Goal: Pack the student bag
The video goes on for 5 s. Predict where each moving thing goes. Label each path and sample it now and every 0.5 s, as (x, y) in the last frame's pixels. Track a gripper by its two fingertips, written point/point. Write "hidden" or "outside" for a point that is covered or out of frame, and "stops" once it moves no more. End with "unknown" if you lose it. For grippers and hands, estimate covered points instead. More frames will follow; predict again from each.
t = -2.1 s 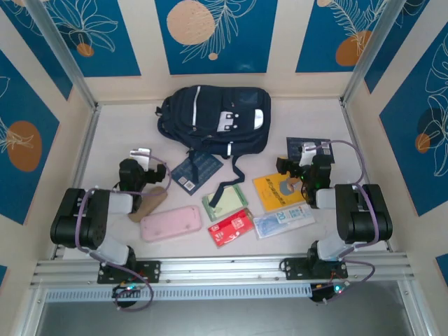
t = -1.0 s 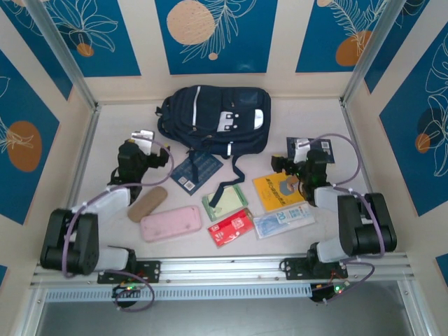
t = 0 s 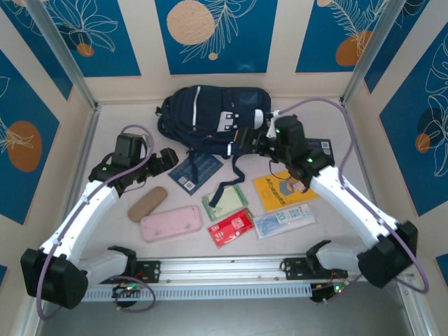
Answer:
navy backpack: (214, 120) (214, 120) (215, 121) (219, 123) (224, 126) (228, 129) (230, 130) (232, 131) (234, 130) (237, 129) (240, 128)
robot's left gripper: (153, 169)/(175, 159) (146, 174)/(168, 162) (146, 175)/(167, 163) (168, 175)/(187, 170) (187, 161)/(205, 163) (204, 162)/(219, 165) (213, 160)/(221, 162) (213, 158)/(213, 158) (202, 158)/(202, 158) (204, 161)/(204, 161) (209, 161)/(209, 161)
robot's right gripper: (239, 135)/(260, 140) (224, 149)/(232, 161) (233, 143)/(236, 153) (247, 138)/(247, 138) (260, 139)/(261, 140) (262, 144)/(262, 145) (261, 143)/(261, 144) (262, 144)/(262, 145) (267, 144)/(267, 145) (270, 142)/(270, 142) (268, 128)/(276, 139)

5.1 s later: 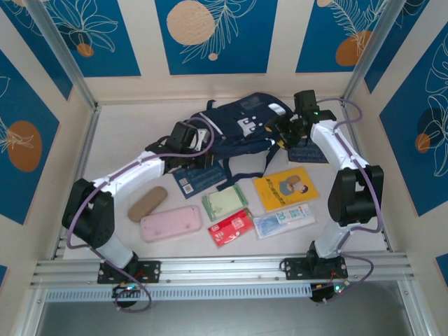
navy backpack: (240, 127) (241, 129) (244, 133) (247, 137) (247, 139) (242, 140) (231, 145) (223, 153) stops
robot's left gripper: (210, 160)/(210, 160) (215, 154)/(215, 154) (232, 163)/(232, 163) (230, 170)/(230, 170) (224, 172)/(224, 172) (214, 171)/(214, 171) (208, 166)/(208, 166) (224, 189)/(224, 189) (223, 191)/(223, 191) (222, 193)/(222, 193) (219, 194)/(219, 194)
robot's right gripper: (268, 130)/(277, 141) (268, 128)/(281, 145) (244, 141)/(251, 162) (245, 156)/(245, 156) (250, 158)/(250, 158) (255, 158)/(255, 158) (247, 143)/(248, 144) (256, 148)/(268, 159) (246, 173)/(259, 185) (231, 177)/(238, 186) (240, 182)/(240, 182)

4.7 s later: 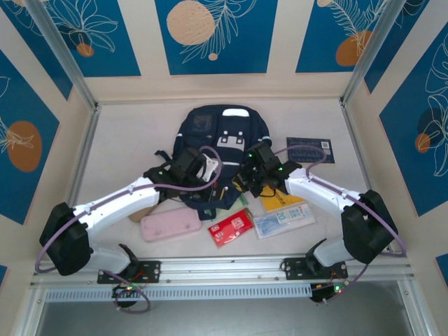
navy backpack: (221, 155) (224, 155) (226, 154) (229, 153) (231, 151) (232, 153) (232, 154) (234, 152) (236, 150) (229, 149) (225, 151)
robot's left gripper: (222, 194)/(222, 194) (214, 195)/(214, 195) (197, 193)/(197, 193) (207, 189)/(207, 189) (217, 185)/(217, 185) (225, 193)/(225, 193) (225, 192)/(225, 192) (214, 186)/(214, 186) (204, 179)/(204, 179) (209, 182)/(209, 182) (217, 191)/(217, 191)
robot's right gripper: (236, 183)/(236, 183) (244, 181)/(244, 181) (250, 178)/(250, 178) (259, 169)/(267, 179) (253, 173)/(262, 185) (237, 175)/(244, 185) (241, 179)/(242, 179) (252, 173)/(252, 173) (257, 169)/(257, 169) (249, 152)/(254, 158) (259, 160)/(266, 168)

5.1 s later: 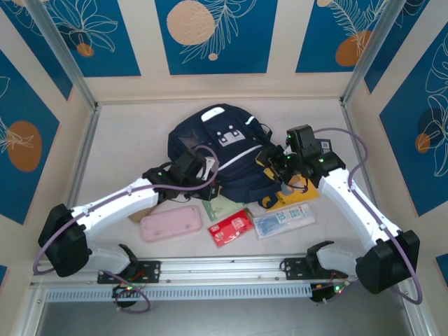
robot's left gripper: (218, 191)/(218, 191) (219, 190)/(219, 190) (218, 188)/(218, 188) (213, 183)/(213, 183) (195, 176)/(195, 176) (184, 171)/(192, 168) (153, 182)/(171, 173) (142, 198)/(160, 181) (124, 194)/(147, 183) (135, 222)/(150, 200) (136, 217)/(147, 193)
robot's right gripper: (258, 161)/(265, 170) (238, 176)/(246, 186) (237, 174)/(242, 180) (246, 169)/(246, 170) (247, 168)/(247, 169) (244, 169)/(244, 170) (232, 171)/(239, 177) (234, 168)/(244, 177) (235, 169)/(247, 178) (235, 169)/(249, 181) (231, 168)/(245, 180)

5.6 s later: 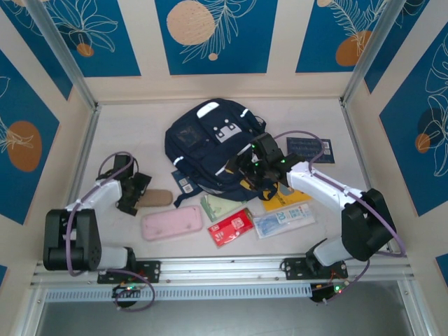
brown glasses case: (150, 198) (149, 199) (149, 198) (153, 188) (169, 175) (182, 177) (183, 177) (236, 169) (288, 162) (288, 169) (284, 171)
robot's left gripper: (136, 208)/(146, 185) (138, 208)/(149, 187) (139, 207)/(149, 194) (141, 192)/(148, 179) (161, 178)/(168, 164) (175, 179)/(182, 165) (177, 179)/(185, 165) (184, 160)/(202, 146) (226, 149)/(245, 160) (234, 154)/(249, 164) (242, 159)/(242, 159)
robot's right gripper: (228, 170)/(241, 182) (228, 171)/(240, 182) (228, 175)/(241, 185) (228, 175)/(239, 183) (215, 170)/(225, 172) (193, 180)/(203, 180) (185, 183)/(190, 183) (217, 173)/(222, 174) (282, 166)/(288, 169) (284, 173)/(290, 177) (283, 174)/(289, 177)

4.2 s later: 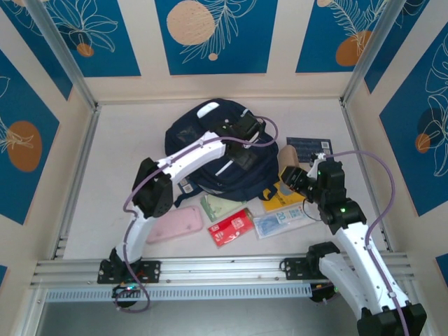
navy backpack: (221, 149) (221, 149) (214, 144) (214, 144) (214, 143) (210, 140) (206, 139) (204, 139) stops
robot's left gripper: (229, 149)/(247, 162) (239, 160)/(248, 166) (231, 141)/(231, 141) (217, 121)/(217, 121) (215, 117)/(215, 117) (207, 111)/(207, 111) (206, 112)/(206, 112) (216, 124)/(221, 125) (183, 138)/(202, 136) (150, 226)/(168, 204) (151, 239)/(167, 216)
robot's right gripper: (284, 171)/(290, 174) (284, 173)/(290, 177) (278, 175)/(283, 178) (246, 161)/(251, 164) (210, 136)/(216, 142) (189, 130)/(201, 141) (213, 141)/(228, 149) (247, 160)/(264, 164) (233, 177)/(249, 175) (211, 189)/(227, 182) (217, 190)/(233, 184)

